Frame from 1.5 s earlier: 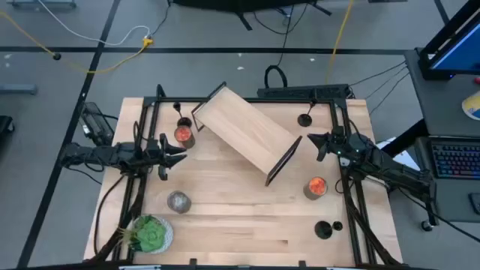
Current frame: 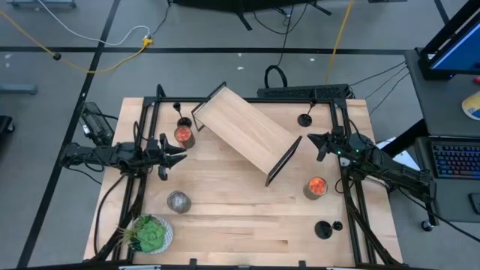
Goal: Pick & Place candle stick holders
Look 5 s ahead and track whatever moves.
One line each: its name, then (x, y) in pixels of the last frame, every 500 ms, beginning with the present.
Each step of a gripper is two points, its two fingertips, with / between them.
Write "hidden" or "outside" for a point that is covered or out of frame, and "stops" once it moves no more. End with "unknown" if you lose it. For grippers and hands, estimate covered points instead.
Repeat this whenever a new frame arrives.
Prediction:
robot's left gripper: (187, 151)/(187, 156) (187, 151)/(187, 156) (187, 151)/(187, 156) (186, 148)/(186, 153) (183, 144)/(183, 149) stops
robot's right gripper: (308, 135)/(308, 135) (308, 135)/(308, 135) (308, 135)/(308, 135) (308, 135)/(308, 135) (308, 132)/(308, 132) (312, 125)/(312, 125) (314, 121)/(314, 121) (317, 106)/(317, 106) (322, 92)/(322, 92) (314, 96)/(317, 94) (313, 99)/(320, 97)

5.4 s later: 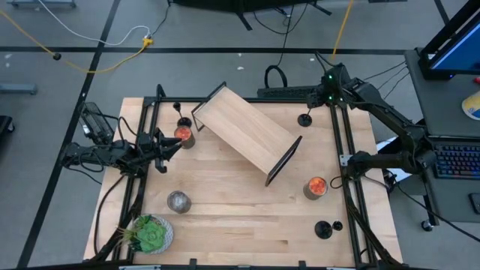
black candlestick holder: (307, 115) (307, 115) (307, 115) (306, 114) (305, 113) (305, 111) (310, 103) (307, 105) (307, 102) (295, 89) (278, 86)
robot's left gripper: (182, 140)/(183, 145) (182, 140)/(183, 145) (183, 140)/(183, 145) (183, 140)/(183, 145) (183, 140)/(183, 145) (183, 140)/(183, 145) (183, 140)/(183, 145) (182, 140)/(182, 144) (179, 133)/(180, 137) (178, 130)/(179, 134) (173, 125)/(174, 129)
robot's right gripper: (313, 99)/(320, 98) (314, 102)/(321, 101) (312, 103)/(319, 103) (312, 102)/(315, 102) (313, 102)/(313, 102) (313, 102)/(313, 102) (313, 102)/(313, 102) (311, 103)/(311, 103) (313, 100)/(313, 100) (311, 89)/(311, 89) (298, 84)/(298, 84)

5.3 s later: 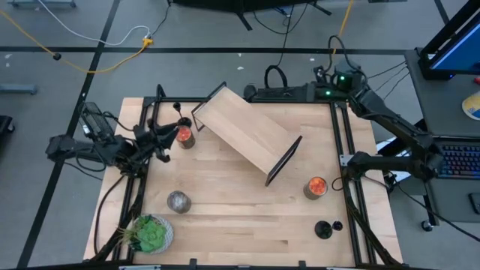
black candlestick holder: (263, 94) (250, 112) (247, 123) (246, 130) (248, 137) (249, 143) (243, 142) (227, 134) (224, 123) (227, 114) (235, 110)
robot's left gripper: (179, 124)/(181, 129) (205, 121)/(208, 127) (232, 118)/(233, 126) (251, 120)/(253, 129) (259, 123)/(261, 137) (261, 123)/(263, 137) (266, 134)/(266, 140) (262, 124)/(262, 129) (255, 107)/(256, 111) (262, 87)/(264, 91) (267, 83)/(269, 87)
robot's right gripper: (285, 92)/(285, 92) (272, 108)/(272, 108) (269, 116)/(269, 116) (269, 121)/(269, 121) (268, 125)/(268, 125) (265, 129)/(265, 129) (259, 132)/(259, 132) (259, 128)/(259, 128) (267, 116)/(267, 116) (274, 117)/(274, 117) (285, 121)/(285, 121)

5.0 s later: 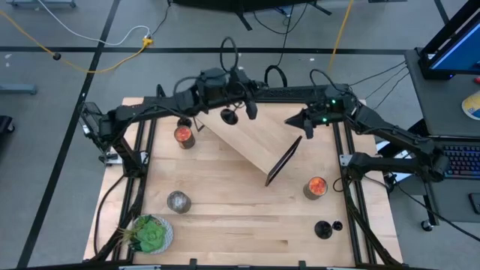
black candlestick holder: (235, 110) (233, 100) (231, 91) (229, 86) (228, 87) (229, 88) (230, 89) stops
robot's left gripper: (267, 83)/(269, 87) (255, 73)/(257, 76) (242, 62)/(244, 65) (239, 60)/(241, 63) (242, 63)/(244, 66) (243, 65)/(245, 68) (243, 65)/(246, 68) (243, 66)/(247, 70) (245, 71)/(250, 77) (237, 76)/(243, 83) (233, 79)/(239, 86)

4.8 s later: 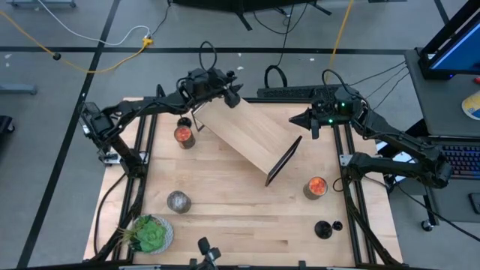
robot's left gripper: (237, 78)/(243, 85) (229, 80)/(235, 87) (223, 86)/(229, 94) (212, 92)/(218, 99) (193, 109)/(200, 115) (186, 118)/(194, 123) (185, 112)/(193, 117) (172, 91)/(182, 95) (171, 95)/(181, 97) (167, 100)/(177, 101) (167, 102)/(177, 103)
robot's right gripper: (289, 120)/(289, 120) (289, 119)/(289, 119) (289, 119)/(289, 119) (289, 119)/(289, 119) (295, 112)/(295, 112) stops

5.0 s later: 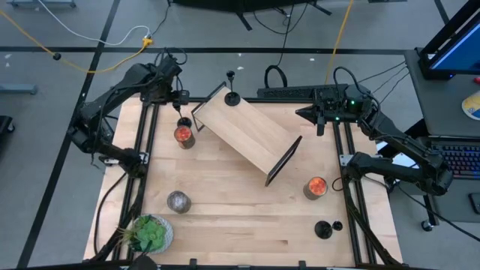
black candlestick holder: (182, 116) (182, 116) (182, 116) (182, 116) (182, 116) (182, 116) (180, 115) (179, 114) (170, 107) (166, 103) (169, 95)
robot's left gripper: (167, 102)/(177, 103) (165, 105)/(175, 106) (165, 104)/(175, 105) (167, 106)/(177, 108) (170, 108)/(179, 110) (175, 108)/(177, 109) (176, 109)/(177, 109) (174, 107)/(174, 107) (166, 105)/(167, 105) (161, 101)/(162, 101) (157, 98)/(158, 98)

